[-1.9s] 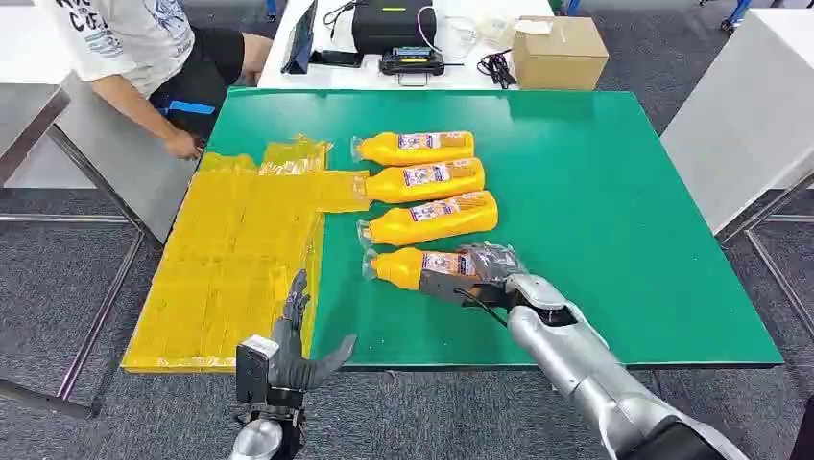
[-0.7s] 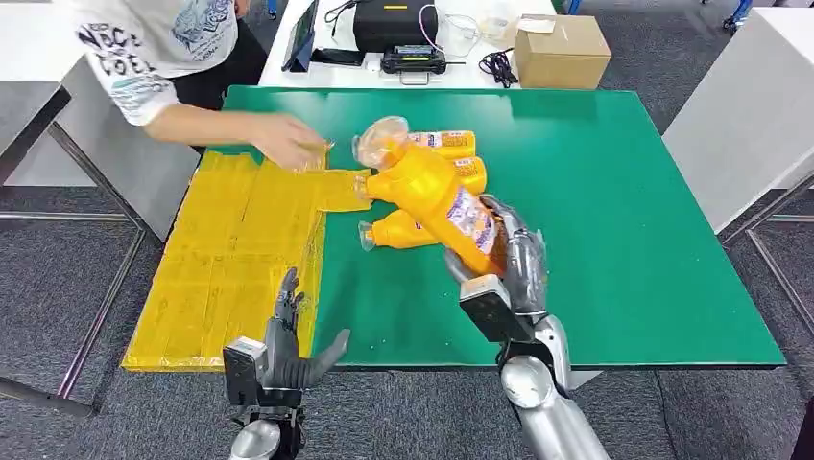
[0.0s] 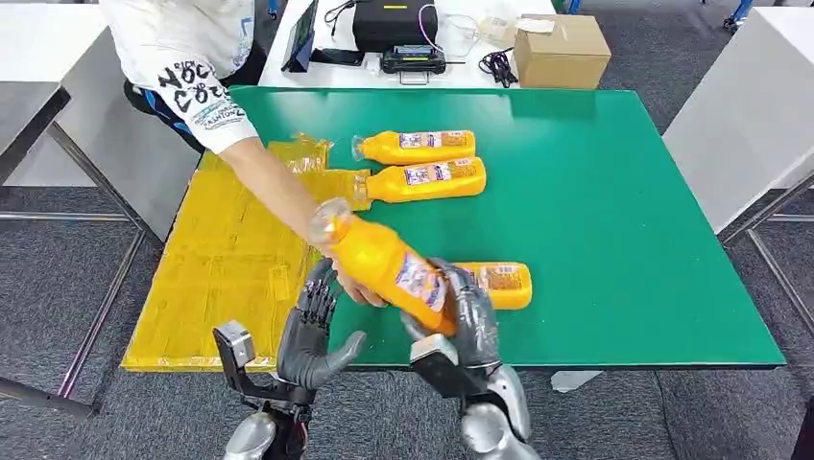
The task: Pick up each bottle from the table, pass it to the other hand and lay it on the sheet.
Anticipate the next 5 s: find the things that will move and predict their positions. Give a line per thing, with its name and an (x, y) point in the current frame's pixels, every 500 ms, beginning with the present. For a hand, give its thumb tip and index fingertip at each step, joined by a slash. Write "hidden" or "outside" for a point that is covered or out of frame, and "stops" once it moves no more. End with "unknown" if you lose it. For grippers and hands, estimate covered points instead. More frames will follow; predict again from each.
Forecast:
orange detergent bottle: (388, 269) (346, 290) (314, 315) (319, 321) (322, 324) (313, 315) (292, 298) (274, 278) (261, 250) (239, 259) (235, 264)
orange detergent bottle: (421, 180) (421, 180) (426, 183) (440, 212) (448, 230) stops
orange detergent bottle: (415, 147) (415, 147) (415, 147) (415, 147) (421, 156) (430, 168) stops
left robot hand: (361, 334)/(327, 260) (376, 335)/(329, 269) (361, 339)/(327, 269) (359, 340)/(333, 278) (358, 339)/(336, 284) (353, 325)/(325, 277) (336, 299)/(302, 258) (311, 280)/(285, 239) (273, 272)/(280, 220) (258, 280)/(266, 234) (254, 285)/(261, 239)
right robot hand: (406, 315)/(434, 260) (385, 341)/(392, 274) (361, 365)/(360, 300) (360, 369)/(356, 306) (358, 371)/(352, 306) (359, 362)/(360, 289) (365, 343)/(386, 259) (383, 327)/(411, 232) (418, 315)/(432, 210) (422, 314)/(431, 207) (416, 315)/(421, 211)
human hand on the left: (378, 282)/(384, 304) (408, 266)/(398, 281) (393, 165)/(389, 182) (396, 176)/(395, 191) (401, 171)/(400, 185) (371, 128)/(368, 142) (288, 62)/(282, 77) (234, 45)/(228, 60) (224, 99)/(221, 114) (220, 107)/(214, 125) (223, 105)/(215, 125)
human hand on the right: outside outside (253, 8)/(249, 20) (249, 7)/(245, 20) (245, 7)/(241, 20) (242, 8)/(238, 20) outside outside (299, 9)/(309, 3) stops

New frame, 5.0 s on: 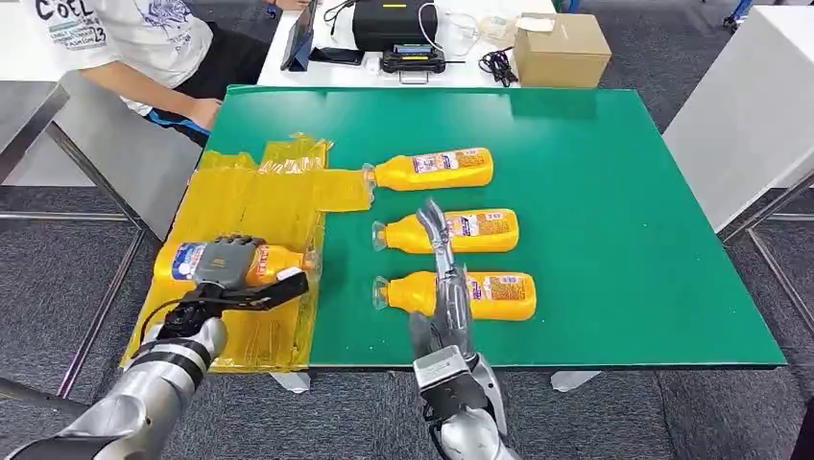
orange detergent bottle: (235, 264) (242, 267) (244, 268) (251, 255) (244, 150) stops
orange detergent bottle: (457, 295) (457, 295) (457, 295) (457, 295) (457, 295) (457, 295) (456, 292) (453, 284) (450, 276) (449, 266) (448, 263)
left robot hand: (254, 285)/(261, 239) (270, 295)/(273, 225) (285, 292)/(279, 221) (252, 241)/(203, 174) (233, 230)/(153, 174) (248, 242)/(174, 184) (265, 250)/(197, 190) (285, 251)/(223, 190) (304, 254)/(248, 191) (314, 258)/(258, 193) (318, 259)/(261, 194)
right robot hand: (416, 315)/(421, 211) (413, 305)/(415, 217) (378, 300)/(412, 222) (355, 308)/(393, 233) (393, 309)/(427, 254) (430, 311)/(459, 259) (460, 314)/(481, 261) (481, 316)/(488, 259) (497, 314)/(490, 252) (491, 297)/(490, 245) (483, 297)/(487, 247)
human hand on the left: (223, 105)/(215, 125) (225, 103)/(218, 123) (187, 155)/(177, 178) (178, 238)/(167, 269) (197, 127)/(195, 164) (204, 104)/(206, 138) (209, 93)/(212, 122) (212, 98)/(212, 123) stops

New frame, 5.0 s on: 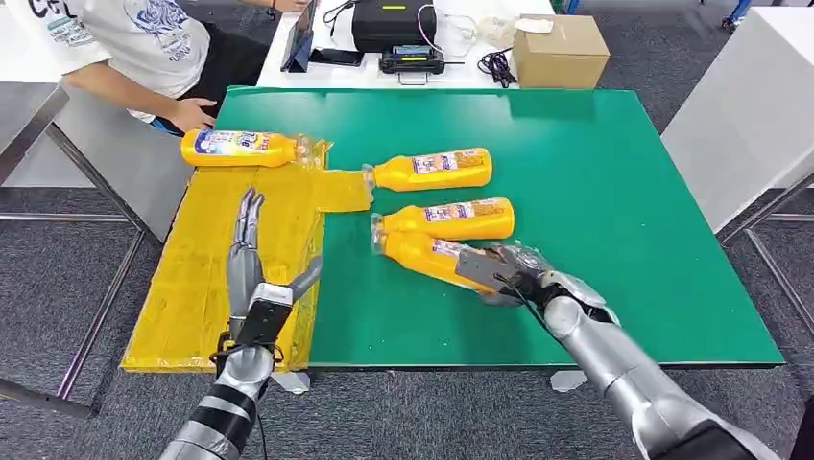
orange detergent bottle: (448, 263) (447, 242) (445, 220) (403, 239) (350, 267) (335, 281) (333, 280) (299, 253) (278, 231) (248, 246) (234, 268)
orange detergent bottle: (444, 221) (444, 223) (445, 225) (445, 225) (445, 225) (468, 260) (476, 282) (478, 296) (480, 304) stops
left robot hand: (318, 259)/(261, 194) (328, 271)/(287, 199) (339, 282)/(314, 204) (353, 292)/(329, 213) (367, 301)/(341, 224) (368, 304)/(341, 230) (367, 301)/(339, 236) (336, 271)/(285, 227) (307, 250)/(260, 201) (269, 268)/(269, 214) (254, 286)/(261, 238)
right robot hand: (483, 297)/(487, 247) (472, 293)/(490, 237) (460, 288)/(493, 227) (423, 308)/(449, 245) (379, 333)/(394, 271) (367, 343)/(380, 285) (365, 343)/(378, 280) (376, 316)/(399, 246) (407, 291)/(426, 208) (445, 292)/(454, 185) (452, 292)/(456, 180)
human hand on the left: (215, 102)/(214, 122) (216, 101)/(214, 121) (216, 100)/(214, 121) (245, 89)/(243, 110) (281, 75)/(280, 97) (405, 227)/(387, 248) (428, 283)/(409, 295) (416, 269)/(407, 286) (363, 148)/(366, 169) (258, 38)/(253, 53) (219, 27)/(212, 41)

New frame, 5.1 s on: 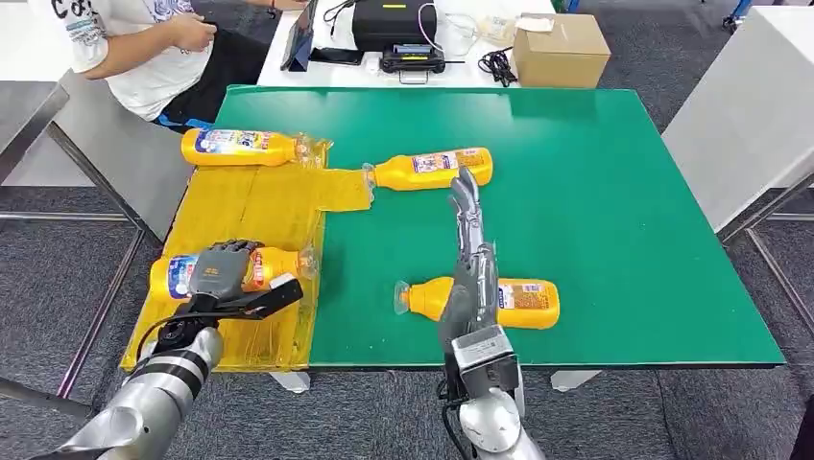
orange detergent bottle: (233, 272) (237, 269) (239, 269) (237, 269) (237, 268) (239, 263) (237, 211) (238, 173) stops
orange detergent bottle: (480, 304) (480, 304) (480, 304) (480, 304) (481, 304) (483, 305) (488, 304) (506, 302) (466, 278) (461, 239) (448, 251)
left robot hand: (252, 290)/(259, 243) (268, 286)/(268, 232) (273, 268)/(250, 219) (223, 242)/(176, 203) (220, 245)/(151, 201) (231, 254)/(164, 204) (245, 261)/(180, 206) (264, 261)/(200, 206) (279, 264)/(218, 206) (329, 293)/(291, 222) (359, 308)/(340, 239)
right robot hand: (452, 292)/(455, 180) (445, 285)/(440, 187) (429, 281)/(428, 197) (379, 292)/(399, 220) (415, 305)/(433, 260) (453, 318)/(474, 269) (480, 324)/(496, 273) (528, 334)/(523, 283) (486, 316)/(495, 262) (467, 288)/(504, 227) (453, 300)/(492, 238)
human hand on the left: (214, 28)/(207, 42) (214, 37)/(211, 51) (216, 40)/(213, 54) (214, 34)/(213, 50) (190, 122)/(185, 145) (188, 205)/(178, 228) (195, 183)/(183, 208) (187, 148)/(183, 164) (184, 137)/(176, 151) stops

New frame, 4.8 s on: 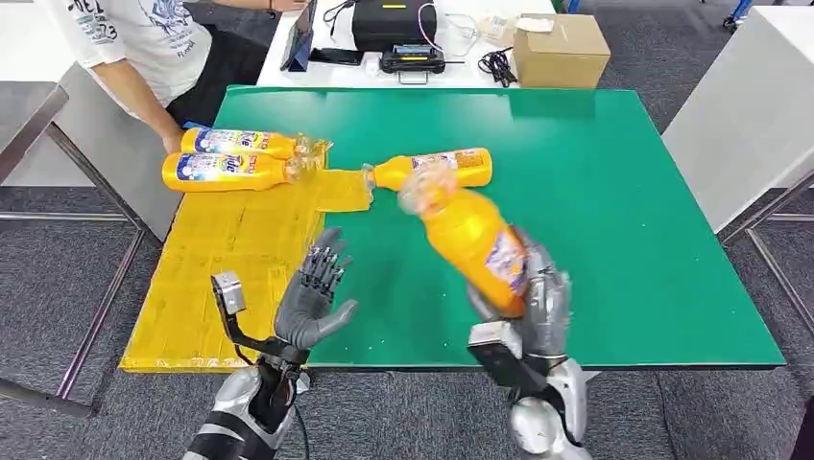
orange detergent bottle: (471, 241) (415, 266) (364, 282) (339, 296) (329, 301) (317, 281) (294, 249) (287, 242) (268, 263) stops
orange detergent bottle: (430, 169) (430, 169) (430, 169) (430, 169) (430, 169) (430, 169) (430, 169) (438, 171) (461, 256) (457, 289) (445, 305)
left robot hand: (354, 302)/(337, 230) (366, 315)/(344, 251) (388, 329)/(355, 269) (373, 328)/(357, 260) (365, 323)/(355, 267) (350, 296)/(333, 247) (320, 269)/(292, 209) (299, 267)/(304, 211) (281, 287)/(290, 238) (274, 290)/(284, 239) (271, 287)/(282, 233)
right robot hand: (471, 290)/(515, 229) (426, 315)/(457, 252) (392, 341)/(406, 267) (365, 350)/(375, 278) (357, 352)/(363, 282) (342, 352)/(371, 274) (382, 325)/(409, 227) (414, 315)/(424, 199) (413, 317)/(415, 200) (408, 317)/(407, 203) (404, 316)/(401, 206)
human hand on the left: (184, 137)/(175, 154) (184, 137)/(175, 154) (186, 136)/(177, 152) (185, 137)/(176, 154) (184, 137)/(175, 154) (183, 137)/(175, 154) (242, 43)/(236, 64) (377, 148)/(368, 166) (419, 255)/(407, 272) (415, 244)/(404, 266) (407, 207)/(397, 235)

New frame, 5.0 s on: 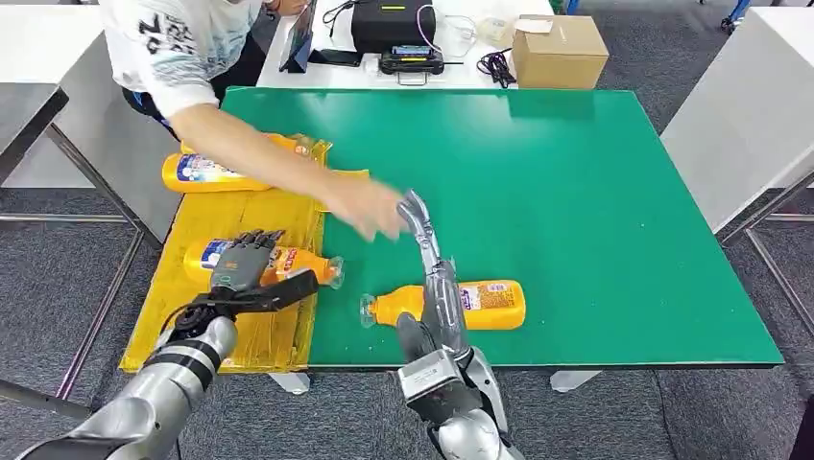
orange detergent bottle: (445, 305) (445, 307) (445, 308) (445, 308) (447, 308) (447, 307) (446, 295) (446, 297) (466, 297) (457, 281) (425, 230)
left robot hand: (271, 287)/(282, 233) (296, 269)/(286, 224) (270, 249)/(273, 216) (243, 248)/(212, 207) (242, 251)/(178, 199) (259, 254)/(199, 195) (271, 256)/(217, 195) (290, 247)/(238, 184) (302, 243)/(251, 179) (309, 250)/(258, 186) (325, 270)/(273, 202)
right robot hand: (404, 316)/(401, 206) (403, 304)/(401, 211) (388, 299)/(398, 216) (401, 312)/(426, 251) (422, 324)/(447, 275) (439, 321)/(459, 269) (447, 315)/(461, 256) (459, 323)/(449, 258) (491, 322)/(481, 267) (483, 312)/(482, 262) (443, 288)/(467, 229)
human hand on the left: (407, 207)/(397, 235) (267, 59)/(266, 80) (210, 23)/(210, 43) (193, 13)/(192, 31) (199, 13)/(198, 28) (206, 17)/(204, 32) (205, 17)/(204, 32) (208, 21)/(207, 36) (209, 23)/(207, 38) (194, 13)/(196, 31) (214, 180)/(206, 204)

